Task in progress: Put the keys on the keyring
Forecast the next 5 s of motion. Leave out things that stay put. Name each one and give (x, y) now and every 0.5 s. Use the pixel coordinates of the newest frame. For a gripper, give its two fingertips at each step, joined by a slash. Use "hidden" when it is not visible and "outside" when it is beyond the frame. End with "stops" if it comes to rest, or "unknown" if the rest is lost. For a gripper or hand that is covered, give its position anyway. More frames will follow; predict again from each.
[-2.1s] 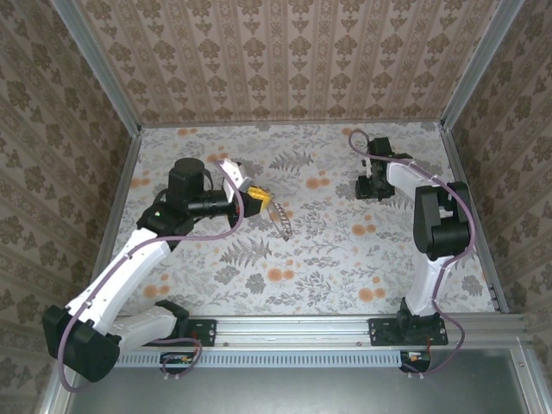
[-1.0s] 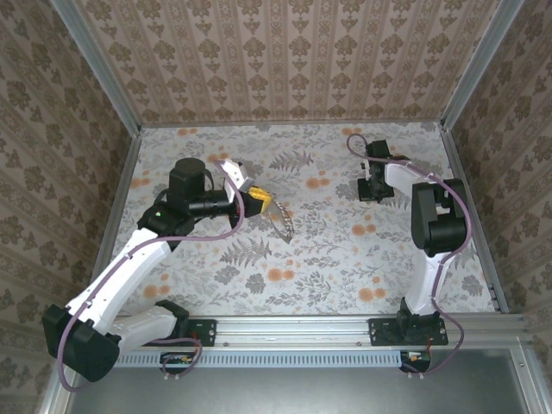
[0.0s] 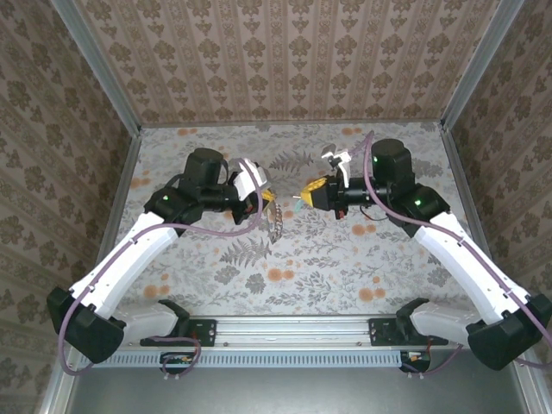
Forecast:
large metal keyring with small rings: (273, 221) (275, 223) (277, 225) (275, 228) (277, 229) (279, 229) (280, 228) (284, 226) (293, 222) stops
key with teal tag: (298, 204) (292, 223) (288, 211) (289, 211) (289, 211) (287, 211) (287, 210) (289, 208) (292, 205) stops
robot's left gripper: (272, 198)/(272, 198) (274, 199)/(274, 200) (278, 204)/(278, 204) (280, 206)/(280, 206) (278, 208)/(278, 208) (279, 207)/(279, 207) (278, 206)/(278, 207) (276, 205)/(276, 205) (276, 205)/(276, 206) (272, 195)/(274, 203) (275, 192)/(278, 205)
robot's right gripper: (301, 195)/(302, 194) (291, 213)/(291, 212) (284, 200)/(285, 199) (280, 199)/(281, 199) (285, 203)/(285, 203) (285, 203)/(286, 202) (285, 202)/(285, 201) (285, 200)/(286, 199) (288, 195)/(288, 194) stops

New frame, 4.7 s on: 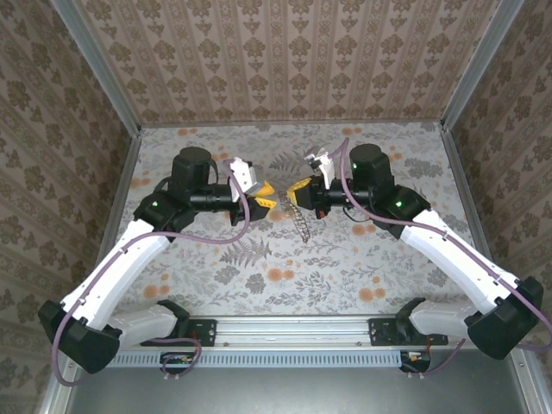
large metal keyring with small rings: (295, 217) (295, 222) (296, 221) (290, 218) (290, 211) (297, 204) (303, 198) (305, 203) (304, 199) stops
robot's left gripper: (273, 192)/(276, 204) (279, 193)/(282, 207) (285, 196)/(286, 201) (286, 197)/(286, 197) (282, 190)/(282, 190) (279, 184)/(279, 185) (282, 188)/(287, 199) (285, 174)/(292, 186) (291, 172)/(297, 182) (292, 173)/(296, 178) (296, 175)/(296, 176)
robot's right gripper: (288, 192)/(288, 192) (287, 194)/(288, 194) (287, 194)/(288, 194) (289, 191)/(290, 190) (294, 185)/(294, 184) (296, 182)/(296, 182) (294, 176)/(295, 176) (297, 172)/(297, 172) stops

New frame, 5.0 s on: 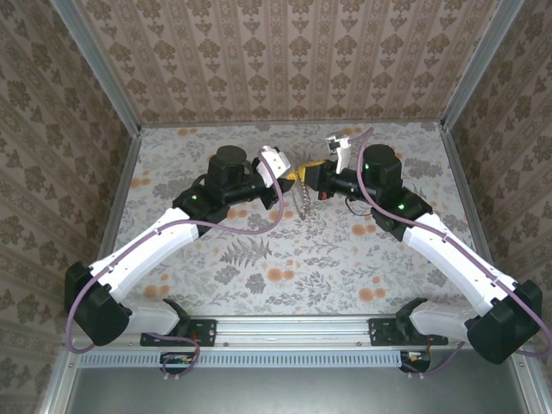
large metal keyring with small rings: (301, 198) (304, 200) (299, 199) (292, 202) (285, 208) (277, 215) (269, 222) (270, 224) (272, 229) (272, 228) (271, 224)
robot's left gripper: (296, 175)/(296, 176) (295, 179)/(295, 179) (288, 181)/(289, 181) (283, 180)/(283, 181) (278, 192)/(278, 193) (277, 196)/(277, 196) (275, 196)/(275, 196) (273, 192)/(274, 201) (274, 194)/(275, 205) (276, 203)/(276, 203) (272, 195)/(273, 195)
robot's right gripper: (299, 169)/(299, 169) (300, 171)/(300, 170) (298, 172)/(298, 171) (297, 175)/(308, 170) (291, 194)/(296, 181) (283, 199)/(286, 189) (278, 197)/(278, 196) (281, 201)/(281, 200) (278, 205)/(278, 205) stops

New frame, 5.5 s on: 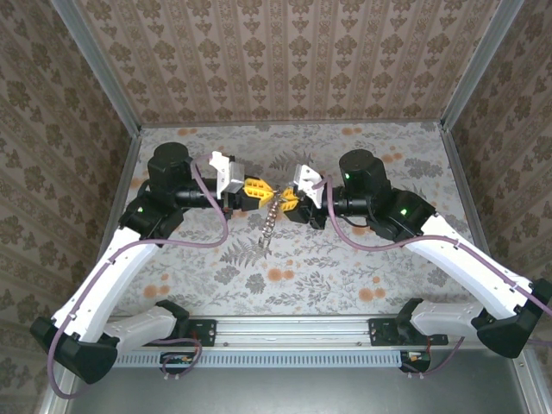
large metal keyring with small rings: (270, 221) (275, 220) (273, 224) (271, 226) (275, 225) (284, 225) (280, 226) (277, 222) (280, 217) (277, 221) (266, 224)
robot's left gripper: (272, 194)/(272, 194) (270, 192)/(270, 192) (270, 198)/(270, 199) (270, 198)/(270, 199) (274, 190)/(275, 201) (277, 191)/(279, 203) (280, 200)/(280, 200) (271, 190)/(271, 191) (270, 192)/(271, 193) (271, 197)/(271, 197) (271, 197)/(271, 198)
robot's right gripper: (278, 207)/(279, 201) (284, 210)/(289, 192) (278, 203)/(281, 190) (274, 200)/(275, 197) (279, 196)/(279, 196) (283, 201)/(284, 200) (284, 200)/(284, 199) (284, 198)/(284, 195) (290, 206)/(294, 192) (282, 201)/(285, 188) (276, 197)/(277, 192)

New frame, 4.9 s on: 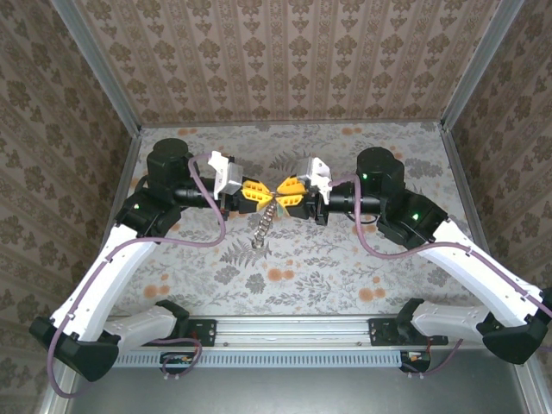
large metal keyring with small rings: (264, 224) (277, 223) (286, 223) (283, 225) (278, 226) (273, 227) (270, 222) (281, 220) (272, 221) (263, 222) (263, 224)
key with teal tag: (279, 210) (282, 207) (284, 208) (284, 209) (283, 210) (281, 211) (273, 190) (278, 190) (278, 200) (278, 209) (277, 210)
robot's right gripper: (277, 200)/(278, 191) (278, 196)/(278, 195) (281, 198)/(281, 197) (281, 199)/(281, 199) (278, 202)/(279, 201) (279, 202)/(280, 201) (279, 202)/(280, 197) (279, 202)/(280, 198) (284, 198)/(288, 185) (274, 199)/(276, 189) (273, 196)/(273, 195)

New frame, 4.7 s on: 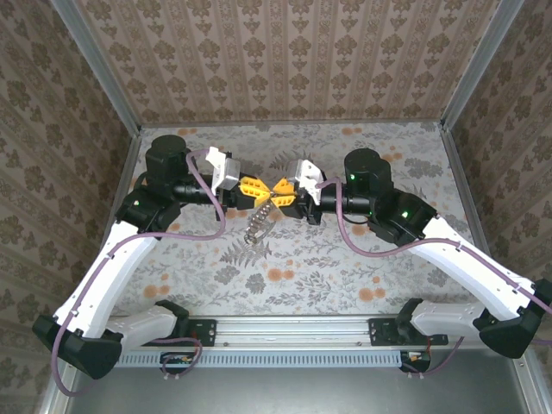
large metal keyring with small rings: (260, 223) (265, 224) (274, 226) (277, 226) (260, 223) (260, 224) (263, 224) (272, 224) (275, 225) (274, 227) (279, 228)
robot's left gripper: (269, 194)/(269, 194) (268, 194)/(268, 196) (276, 197)/(277, 205) (276, 200)/(276, 201) (269, 195)/(269, 195) (269, 195)/(269, 195) (269, 194)/(269, 194) (271, 188)/(272, 197) (276, 195)/(277, 205) (276, 196)/(277, 205) (278, 203)/(278, 204)
robot's right gripper: (272, 200)/(274, 191) (274, 197)/(274, 196) (278, 201)/(278, 201) (279, 203)/(279, 202) (274, 198)/(275, 196) (273, 200)/(275, 194) (274, 198)/(274, 197) (278, 195)/(278, 194) (283, 202)/(283, 201) stops

